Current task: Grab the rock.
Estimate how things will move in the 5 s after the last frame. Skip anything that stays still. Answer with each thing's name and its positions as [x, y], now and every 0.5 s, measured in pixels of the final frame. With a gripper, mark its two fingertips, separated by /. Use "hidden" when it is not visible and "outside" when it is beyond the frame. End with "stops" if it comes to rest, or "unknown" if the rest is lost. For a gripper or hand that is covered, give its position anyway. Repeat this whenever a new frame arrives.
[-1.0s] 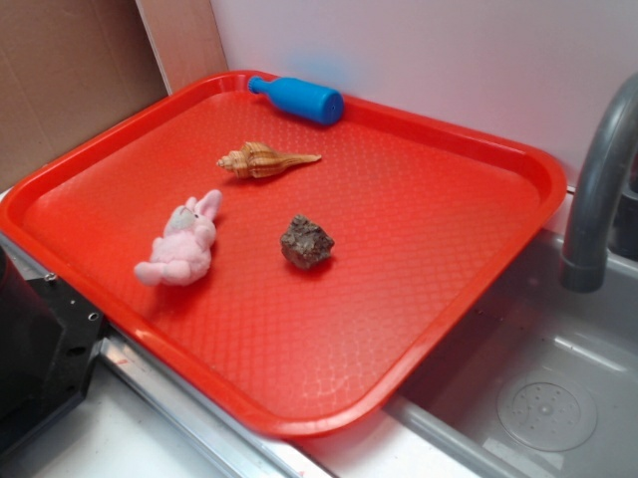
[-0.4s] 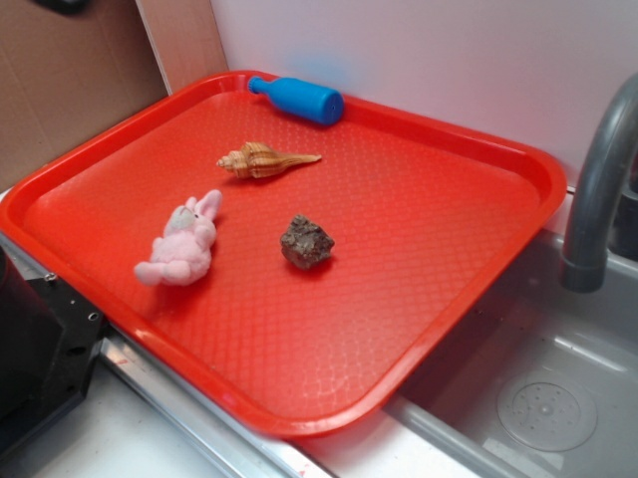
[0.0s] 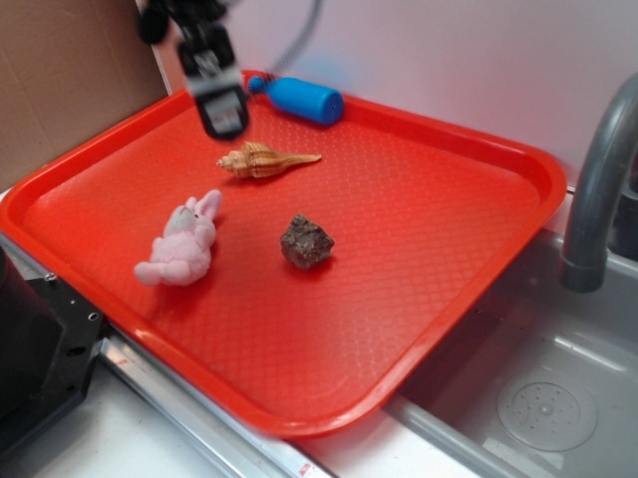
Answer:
dark brown rock: [306, 242] [306, 242] [306, 242] [306, 243] [308, 248] [314, 264] [314, 264] [316, 264] [312, 261] [297, 242] [221, 155]
robot's right gripper: [244, 95]/[253, 141] [314, 167]/[291, 217] [315, 167]/[292, 218] [322, 223]/[294, 285] [328, 230]/[301, 290] [317, 221]/[290, 277] [320, 230]/[291, 290] [312, 258]/[313, 317] [338, 265]/[345, 316] [333, 266]/[334, 307] [251, 153]/[257, 186]

